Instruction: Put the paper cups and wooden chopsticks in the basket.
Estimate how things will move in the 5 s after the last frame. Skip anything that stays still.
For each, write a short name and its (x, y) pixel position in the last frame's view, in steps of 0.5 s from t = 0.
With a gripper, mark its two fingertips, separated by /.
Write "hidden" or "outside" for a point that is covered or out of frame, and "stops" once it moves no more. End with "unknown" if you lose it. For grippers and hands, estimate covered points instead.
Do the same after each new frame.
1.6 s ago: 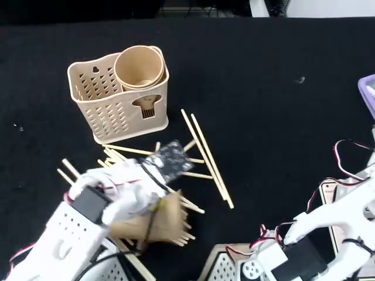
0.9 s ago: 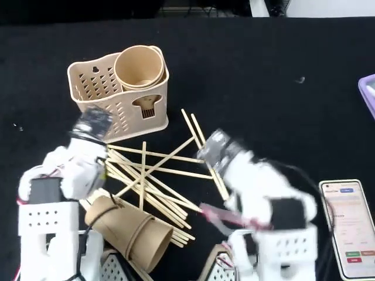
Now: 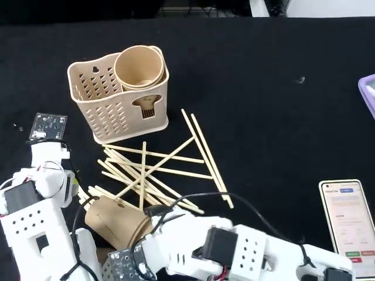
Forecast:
brown paper cup: (138, 236) (141, 215) (144, 193) (149, 107) (125, 54) (137, 62) (138, 67) stops
brown paper cup: (120, 226) (120, 209) (120, 193) (136, 221) (138, 250) (141, 243) stops
wooden chopstick: (142, 186) (154, 198) (165, 211) (182, 212) (187, 208) (183, 207) stops
wooden chopstick: (156, 167) (158, 163) (161, 159) stops
left gripper: (54, 188)/(66, 188) (54, 188)/(66, 188) (54, 188)/(66, 188) (67, 187)/(81, 185) (70, 187)/(84, 184) (70, 187)/(84, 184) (71, 188)/(85, 184) (71, 188)/(86, 184) (71, 188)/(86, 184) (71, 188)/(86, 184) (64, 186)/(78, 181)
right gripper: (144, 231)/(148, 211) (151, 207)/(156, 193) (159, 183)/(164, 176) (172, 91)/(179, 89) (144, 37)/(150, 35) (155, 54)/(161, 50) (159, 56)/(171, 47) (164, 106)/(177, 93) (170, 190)/(182, 173) (163, 231)/(169, 210) (156, 231)/(161, 213)

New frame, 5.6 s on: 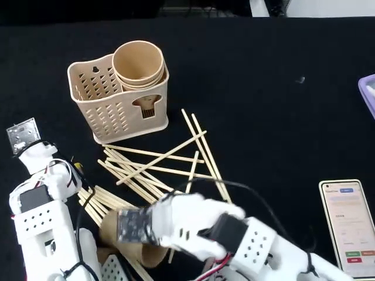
brown paper cup: (135, 237) (147, 216) (159, 195) (173, 166) (154, 78) (141, 59) (134, 54) (136, 61) stops
wooden chopstick: (183, 207) (193, 211) (202, 216) (210, 219) stops
right gripper: (151, 229)/(154, 224) (161, 209)/(165, 204) (171, 189)/(176, 183) (185, 155)/(190, 150) (169, 59)/(176, 57) (159, 53)/(165, 50) (150, 47)/(156, 43) (150, 54)/(158, 49) (141, 66)/(153, 59) (133, 70)/(148, 61) (152, 96)/(168, 88)

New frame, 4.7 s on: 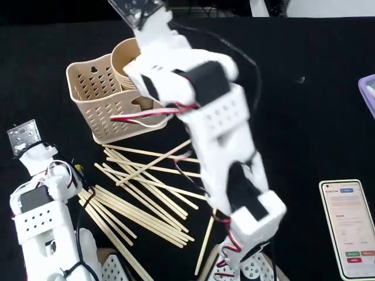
wooden chopstick: (212, 220) (212, 220) (212, 220) (213, 221) (215, 222) (217, 224) (217, 222) (215, 218) (218, 206) (228, 174) (223, 166)
right gripper: (132, 67)/(148, 59) (166, 115)/(181, 107) (199, 162)/(215, 155) (213, 180)/(227, 174) (214, 178)/(225, 174) (215, 176)/(222, 173) (217, 169)/(225, 166) (218, 166)/(229, 162) (217, 165)/(225, 163) (216, 140)/(223, 137) (201, 133)/(211, 128)

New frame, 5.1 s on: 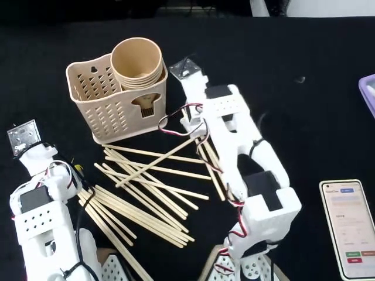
wooden chopstick: (221, 165) (221, 165) (221, 165) (227, 158) (228, 156) (227, 156) (227, 148) (229, 136) (225, 147) (229, 150) (227, 131)
wooden chopstick: (214, 160) (216, 160) (216, 160) (217, 159) (219, 158) (222, 156) (222, 132) (221, 94) (225, 129) (231, 150) (229, 131)
right gripper: (197, 132)/(209, 127) (202, 163)/(216, 157) (203, 163)/(219, 156) (212, 152)/(223, 147) (215, 146)/(224, 143) (215, 145)/(221, 141) (218, 129)/(223, 125) (223, 103)/(229, 100) (221, 131)/(229, 126) (222, 146)/(230, 141) (223, 130)/(229, 127)

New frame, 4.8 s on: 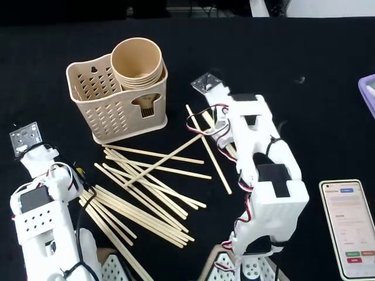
wooden chopstick: (230, 149) (223, 104) (171, 59) (97, 41) (93, 63) (89, 85) stops
wooden chopstick: (232, 149) (225, 103) (173, 58) (102, 38) (105, 57) (108, 76) stops
wooden chopstick: (166, 158) (166, 158) (166, 158) (166, 158) (166, 158) (166, 158) (166, 158) (166, 158) (166, 158) (166, 158) (192, 152)
right gripper: (224, 145)/(230, 142) (222, 108)/(228, 104) (167, 61)/(175, 58) (84, 30)/(97, 26) (81, 45)/(98, 39) (79, 60)/(98, 52) (135, 162)/(149, 152) (190, 167)/(203, 157) (194, 167)/(202, 158) (197, 167)/(201, 160) (217, 167)/(220, 162)

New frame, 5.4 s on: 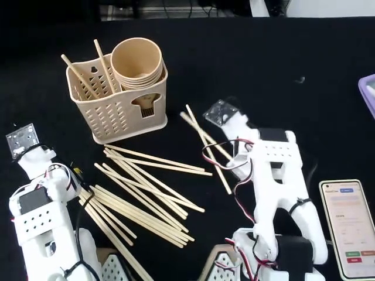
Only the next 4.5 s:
wooden chopstick: (108, 77) (108, 77) (108, 77) (108, 77) (108, 77) (108, 77) (107, 77) (93, 85) (90, 87) (90, 87)
wooden chopstick: (209, 149) (209, 149) (209, 149) (211, 151) (214, 153) (214, 154) (208, 161) (206, 162) (232, 152) (241, 100)
wooden chopstick: (218, 146) (195, 145) (196, 143) (198, 144) (199, 146) (200, 146) (197, 152) (198, 155) (225, 142) (235, 81)
right gripper: (236, 167)/(240, 163) (209, 170)/(214, 166) (204, 162)/(212, 157) (212, 157)/(222, 153) (219, 153)/(233, 150) (197, 162)/(214, 154) (200, 162)/(210, 155) (202, 162)/(209, 157) (229, 151)/(235, 148) (236, 107)/(244, 106)

